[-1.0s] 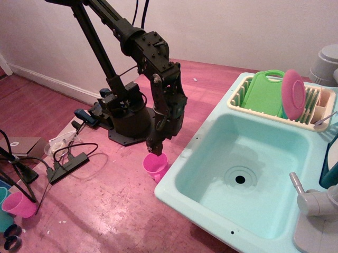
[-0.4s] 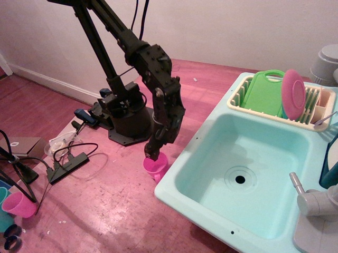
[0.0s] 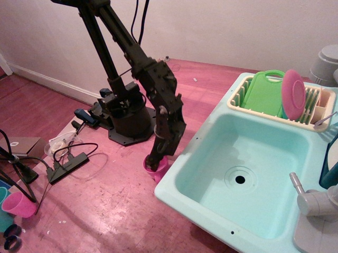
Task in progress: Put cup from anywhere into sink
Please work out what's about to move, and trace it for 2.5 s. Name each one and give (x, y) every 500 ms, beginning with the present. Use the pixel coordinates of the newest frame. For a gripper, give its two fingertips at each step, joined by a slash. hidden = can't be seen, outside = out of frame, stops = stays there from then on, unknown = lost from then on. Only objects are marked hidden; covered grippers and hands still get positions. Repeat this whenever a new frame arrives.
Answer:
pink cup with handle: (156, 167) (156, 170) (155, 157) (164, 131) (211, 156) (209, 185)
black robot gripper: (154, 171)/(147, 165) (152, 174)/(149, 170) (152, 159)/(150, 156) (159, 132)/(157, 128) (206, 159)/(204, 155) (205, 192)/(203, 189)

